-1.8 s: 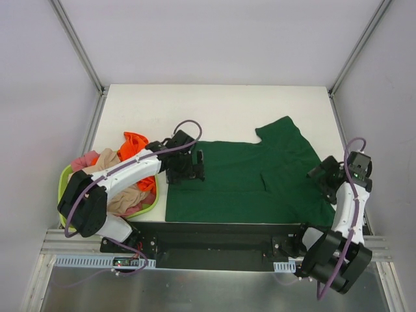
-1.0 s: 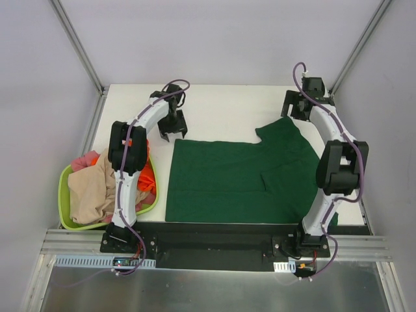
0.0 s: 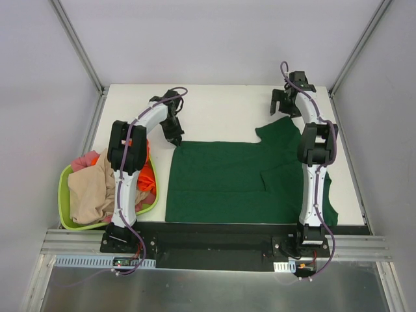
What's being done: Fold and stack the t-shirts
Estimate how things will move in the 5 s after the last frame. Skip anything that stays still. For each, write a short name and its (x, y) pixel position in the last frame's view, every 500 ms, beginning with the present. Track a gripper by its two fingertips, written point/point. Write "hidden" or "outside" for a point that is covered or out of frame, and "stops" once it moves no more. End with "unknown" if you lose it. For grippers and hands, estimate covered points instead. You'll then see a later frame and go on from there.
dark green t-shirt: (254, 179) (254, 179) (254, 179) (252, 183) (251, 188) (251, 187) (251, 191) (251, 194) stops
robot's left gripper: (180, 146)/(180, 146) (180, 146)/(180, 146) (181, 147)/(181, 147) (181, 155)/(181, 155) (177, 152)/(177, 152) (178, 146)/(178, 146) (177, 159)/(177, 159) (175, 169)/(176, 169) (177, 175)/(177, 175) (173, 182)/(178, 180) (172, 176)/(191, 171)
robot's right gripper: (272, 115)/(290, 117) (275, 118)/(286, 118) (281, 124)/(281, 124) (286, 145)/(287, 145) (300, 155)/(300, 155) (301, 147)/(301, 147) (309, 160)/(309, 160) (314, 170)/(315, 170) (318, 178)/(319, 179) (315, 190)/(318, 191) (305, 182)/(328, 194)

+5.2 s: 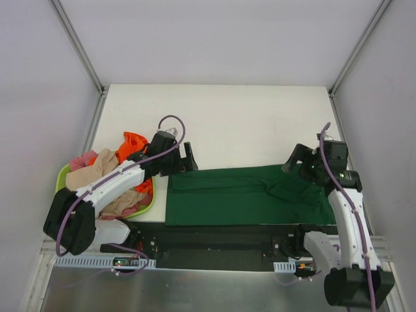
dark green t-shirt: (252, 196) (252, 196) (248, 200) (247, 195) (243, 182) (235, 168) (231, 161) (231, 161) (231, 161) (236, 158) (236, 157)
robot's left gripper: (177, 171)/(197, 167) (178, 178)/(198, 175) (175, 183)/(195, 179) (175, 182)/(195, 179) (176, 184)/(196, 180) (200, 206)/(221, 206) (207, 213)/(228, 217) (186, 190)/(208, 191) (182, 195)/(204, 196) (182, 196)/(204, 197) (185, 199)/(197, 199)
robot's right gripper: (284, 168)/(304, 176) (263, 177)/(281, 184) (265, 199)/(283, 206) (270, 185)/(290, 195) (267, 164)/(285, 174) (229, 118)/(245, 123) (219, 106)/(235, 108) (224, 128)/(241, 126) (227, 118)/(244, 117) (240, 109)/(255, 114) (222, 152)/(242, 149)

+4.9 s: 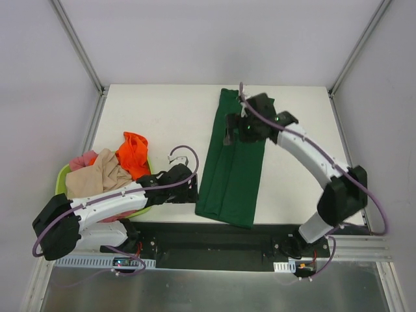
dark green t-shirt: (236, 157) (236, 157) (236, 157) (236, 157) (236, 157) (236, 157) (236, 157) (236, 158) (235, 163) (238, 151) (238, 143)
robot's left gripper: (182, 197)/(198, 197) (192, 208)/(198, 208) (200, 208)/(200, 208) (200, 208)/(200, 208) (199, 208)/(200, 208) (199, 208)/(199, 208) (198, 209)/(198, 209) (197, 210)/(197, 210) (193, 214)/(193, 214) (204, 180)/(204, 180) (212, 144)/(212, 144)
robot's right gripper: (226, 142)/(246, 140) (209, 195)/(222, 192) (204, 199)/(211, 197) (210, 199)/(210, 199) (219, 200)/(219, 200) (235, 200)/(248, 199) (239, 211)/(260, 207) (239, 226)/(251, 223) (243, 229)/(244, 229) (246, 198)/(246, 198) (258, 166)/(259, 166)

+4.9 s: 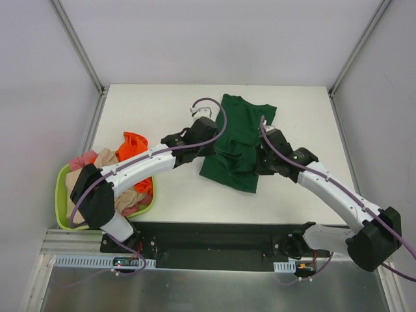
dark green t-shirt: (238, 144) (239, 141) (239, 141) (239, 141) (239, 141) (239, 141) (239, 141) (238, 142) (237, 143) (228, 158) (206, 179)
robot's left gripper: (212, 147)/(212, 147) (211, 134)/(211, 134) (206, 133)/(218, 133) (190, 145)/(211, 146) (185, 171)/(205, 170) (191, 168)/(208, 165) (199, 167)/(206, 166) (203, 168)/(204, 168) (200, 168)/(200, 168) (182, 166)/(182, 166) (161, 164)/(161, 164)
robot's right gripper: (256, 169)/(257, 169) (262, 156)/(263, 156) (259, 153)/(269, 154) (237, 156)/(255, 157) (231, 142)/(249, 143) (241, 155)/(260, 151) (241, 182)/(259, 174) (237, 189)/(250, 177) (244, 187)/(248, 184) (225, 202)/(225, 202) (198, 214)/(198, 213)

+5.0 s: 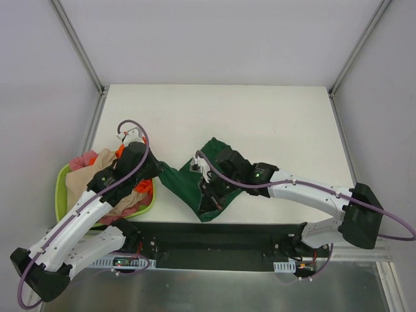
dark green t-shirt: (204, 180) (205, 178) (213, 174) (218, 171) (219, 169) (218, 167) (218, 166) (213, 169) (210, 171) (210, 172) (207, 169)
robot's left gripper: (160, 164)/(160, 163) (171, 151)/(171, 151) (194, 135)/(194, 135) (206, 133)/(206, 133) (202, 134)/(202, 134) (194, 130)/(195, 130) (180, 126)/(202, 123) (184, 171)/(197, 170) (183, 181)/(188, 180) (173, 166)/(193, 163) (188, 158)/(188, 158)
robot's right gripper: (198, 213)/(198, 213) (216, 194)/(216, 194) (242, 175)/(242, 174) (254, 169)/(254, 169) (251, 162)/(251, 162) (249, 154)/(250, 154) (247, 149)/(267, 146) (223, 168)/(237, 169) (223, 171)/(239, 173) (234, 168)/(251, 167) (252, 176)/(271, 175)

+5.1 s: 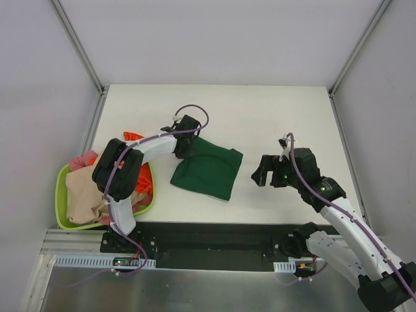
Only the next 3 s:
dark green t-shirt: (207, 169) (180, 136) (158, 120) (147, 116) (138, 114) stops
robot's left gripper: (187, 156)/(187, 156) (162, 120)/(162, 120) (137, 107)/(137, 107) (126, 107)/(127, 107) (108, 100)/(127, 101) (132, 102)/(152, 98) (170, 119)/(191, 117)
robot's right gripper: (253, 176)/(273, 175) (258, 176)/(279, 175) (263, 174)/(285, 175) (263, 174)/(285, 174) (262, 174)/(284, 175) (258, 173)/(279, 173) (260, 171)/(281, 171)

